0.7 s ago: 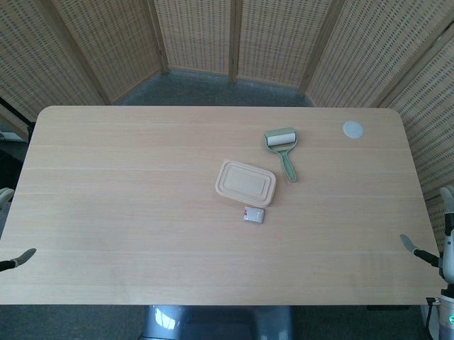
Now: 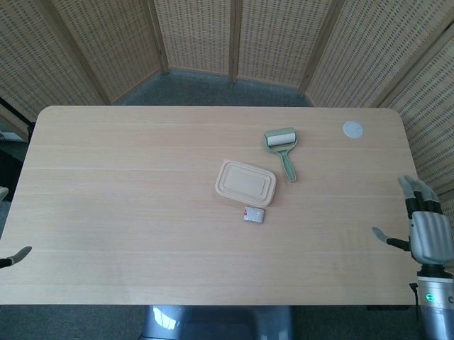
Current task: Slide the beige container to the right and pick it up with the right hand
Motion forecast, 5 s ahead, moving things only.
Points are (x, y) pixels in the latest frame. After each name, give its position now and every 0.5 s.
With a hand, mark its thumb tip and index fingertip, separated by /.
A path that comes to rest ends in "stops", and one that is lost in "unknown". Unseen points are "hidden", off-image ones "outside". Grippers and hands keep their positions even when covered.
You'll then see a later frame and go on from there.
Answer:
beige lidded container: (245, 183) (245, 183) (245, 183) (245, 183) (249, 183) (260, 188) (263, 189) (263, 189) (284, 191) (302, 197) (306, 198)
left robot hand: (31, 247)/(8, 189) (31, 245)/(8, 189) (32, 246)/(10, 189) (36, 247)/(16, 191) (38, 248)/(19, 192) (40, 249)/(22, 193) (46, 249)/(30, 193) (42, 248)/(24, 192) (41, 249)/(23, 192) (43, 250)/(27, 193) (44, 250)/(28, 193)
right robot hand: (372, 228)/(399, 178) (301, 213)/(311, 165) (251, 225)/(248, 178) (235, 223)/(231, 179) (239, 221)/(238, 178) (279, 228)/(281, 185) (285, 222)/(288, 178) (249, 232)/(247, 188) (258, 238)/(259, 195) (297, 235)/(303, 192) (302, 216)/(312, 174)

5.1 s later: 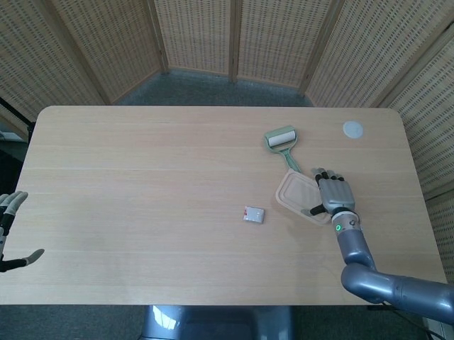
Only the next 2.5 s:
beige lidded container: (306, 198) (307, 197) (309, 193) (311, 190) (314, 189) (318, 178)
right robot hand: (302, 211)/(312, 169) (289, 212)/(299, 176) (292, 212)/(303, 176) (303, 211)/(309, 173) (307, 209)/(312, 174) (311, 200)/(317, 163)

